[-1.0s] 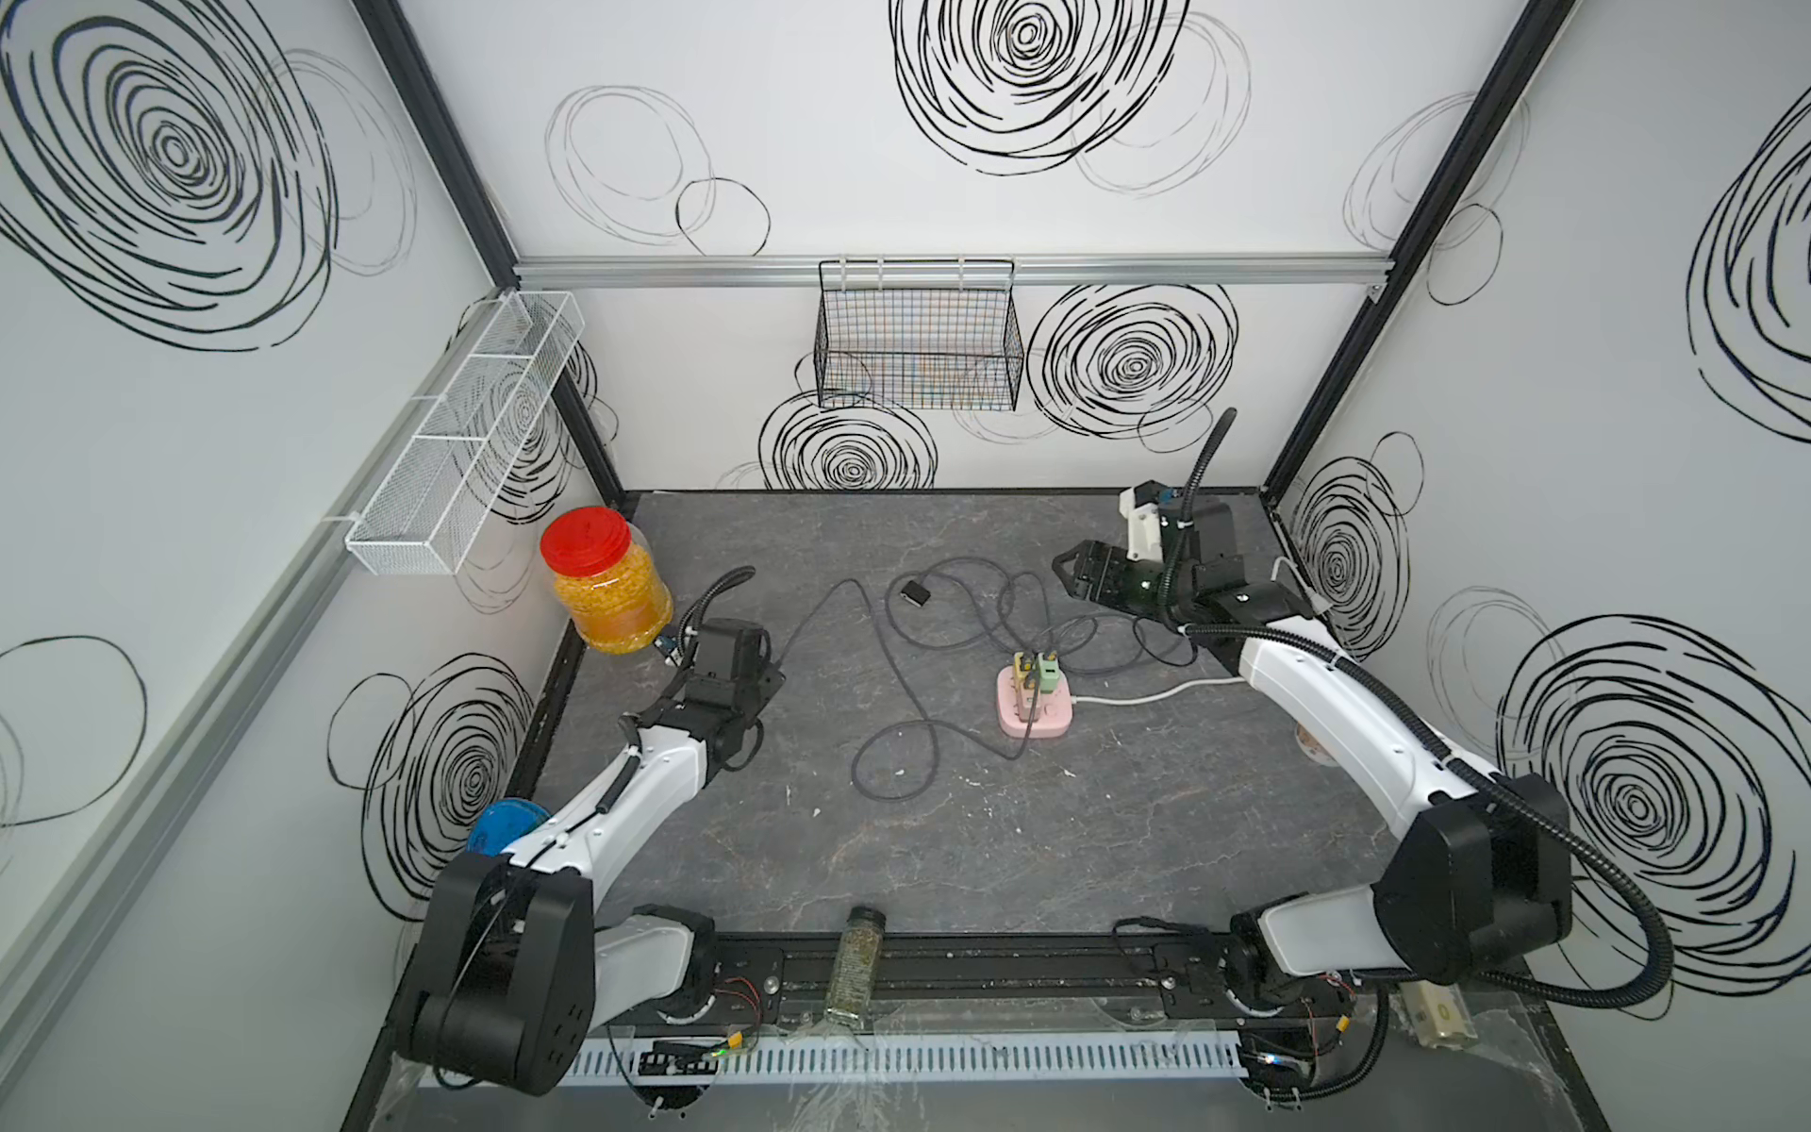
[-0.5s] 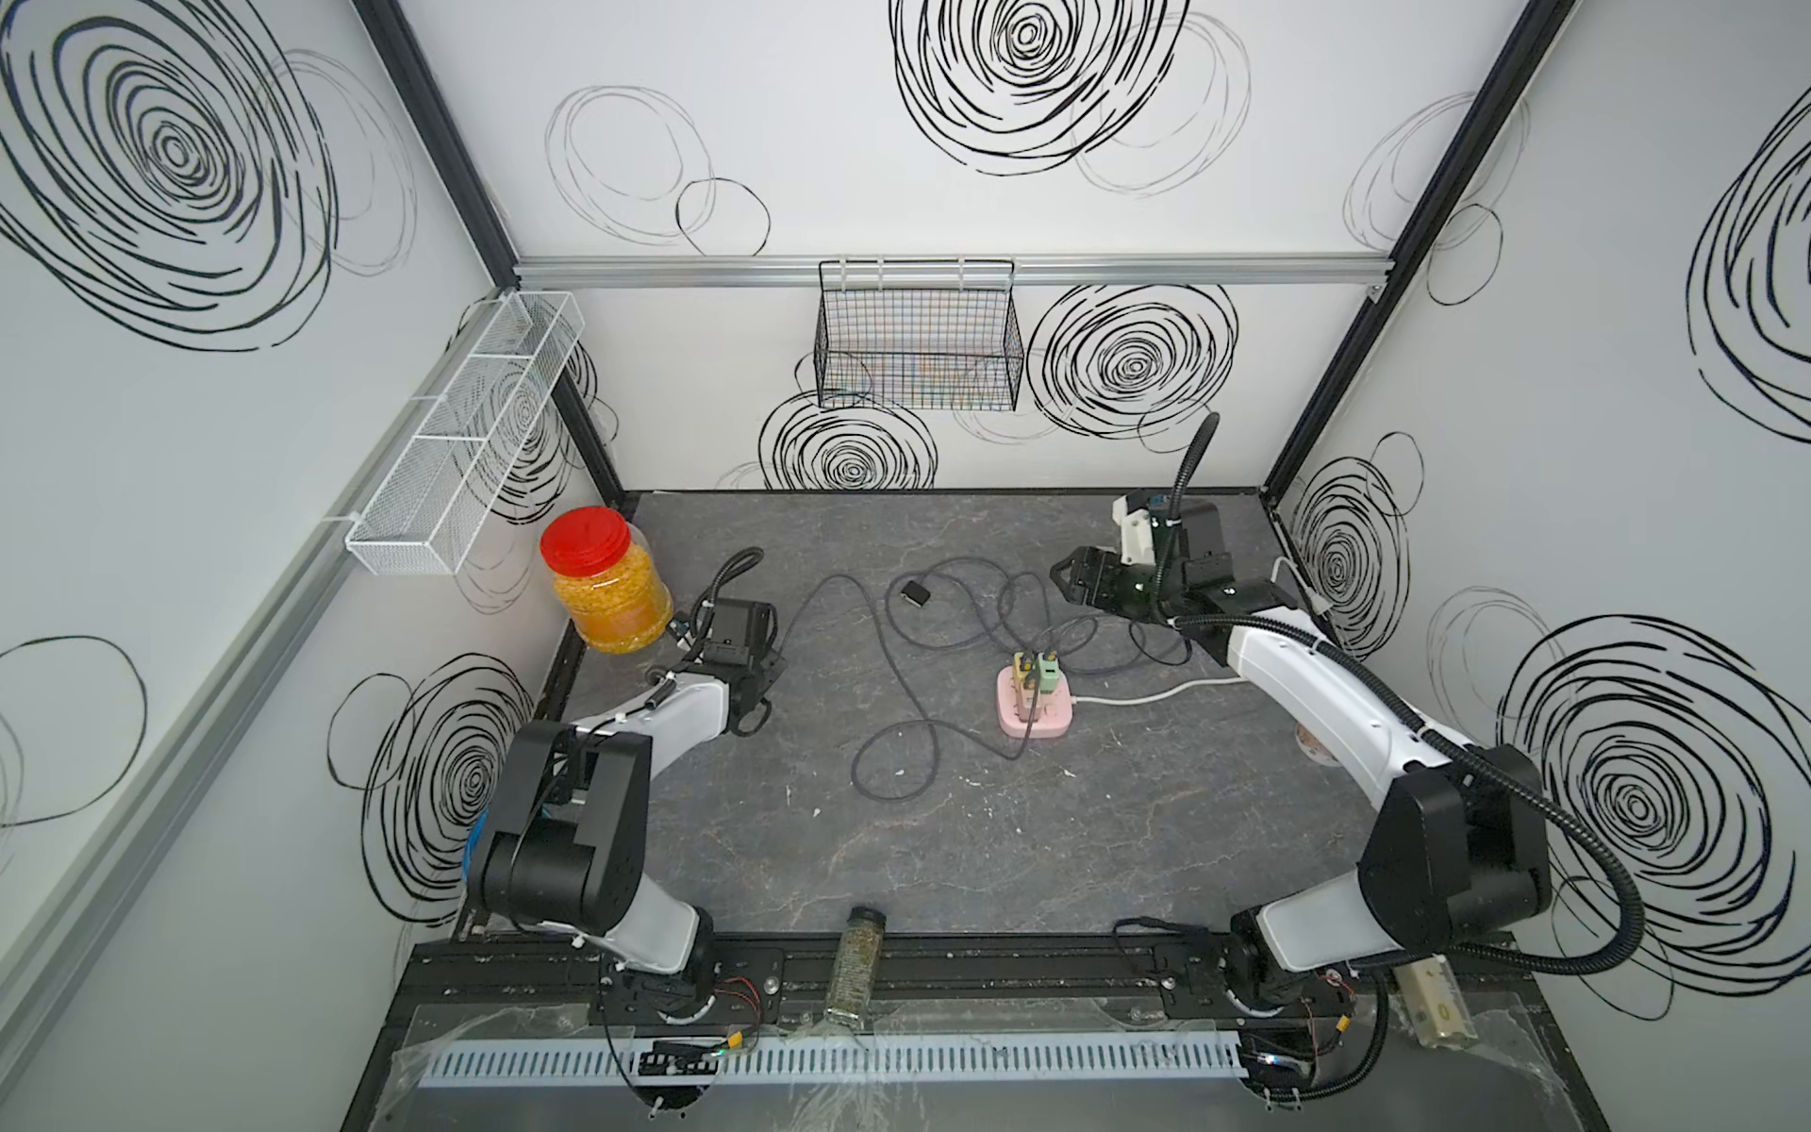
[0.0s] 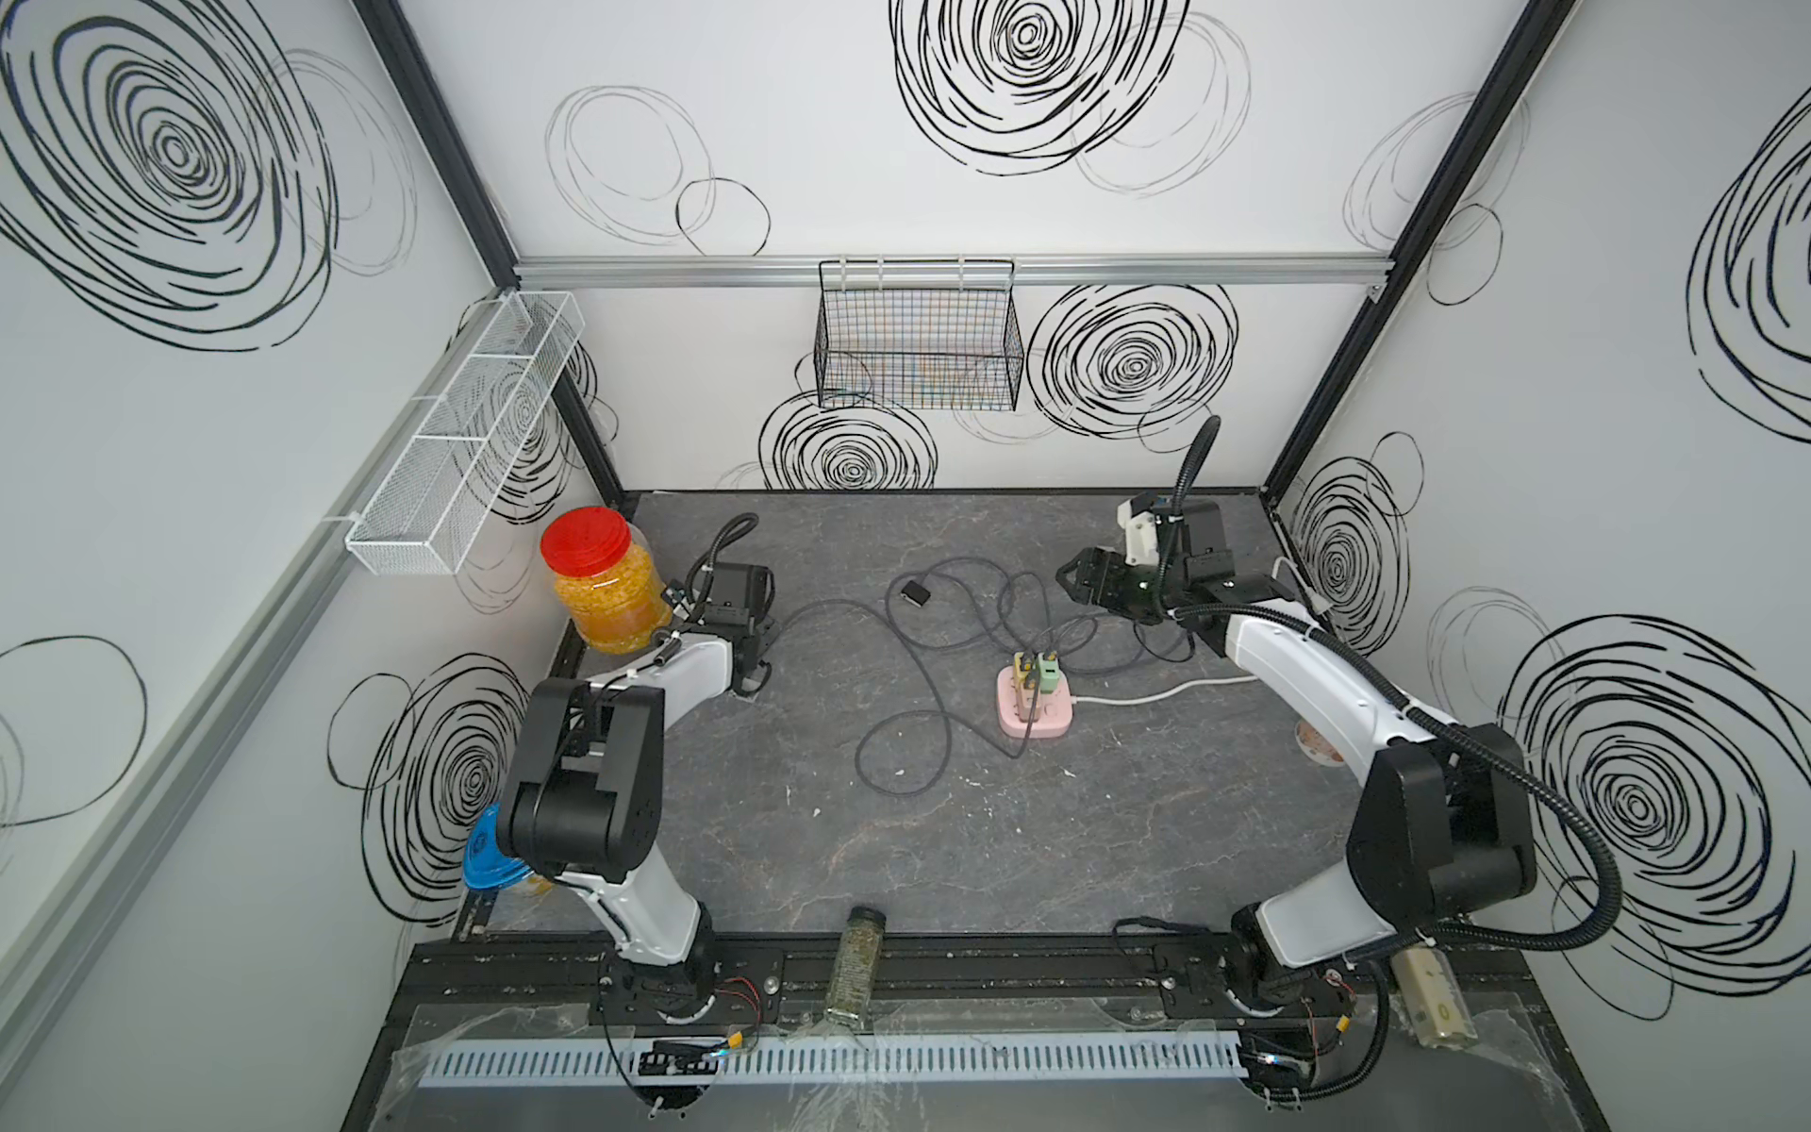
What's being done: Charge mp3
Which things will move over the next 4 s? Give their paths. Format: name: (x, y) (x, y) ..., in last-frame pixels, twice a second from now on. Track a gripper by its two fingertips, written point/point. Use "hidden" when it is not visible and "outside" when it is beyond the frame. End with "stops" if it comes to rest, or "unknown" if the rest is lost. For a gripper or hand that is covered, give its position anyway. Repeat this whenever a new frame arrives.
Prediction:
left gripper: (756, 625)/(770, 637) (766, 617)/(780, 628) (787, 582)/(808, 582) (755, 598)/(783, 592) (732, 627)/(759, 623) (727, 646)/(753, 645) (736, 656)/(762, 658) stops
right gripper: (1058, 583)/(1064, 569) (1063, 585)/(1068, 571) (1081, 578)/(1088, 560) (1150, 603)/(1160, 581) (1179, 636)/(1191, 612) (1178, 665)/(1191, 638) (1163, 676)/(1177, 648) stops

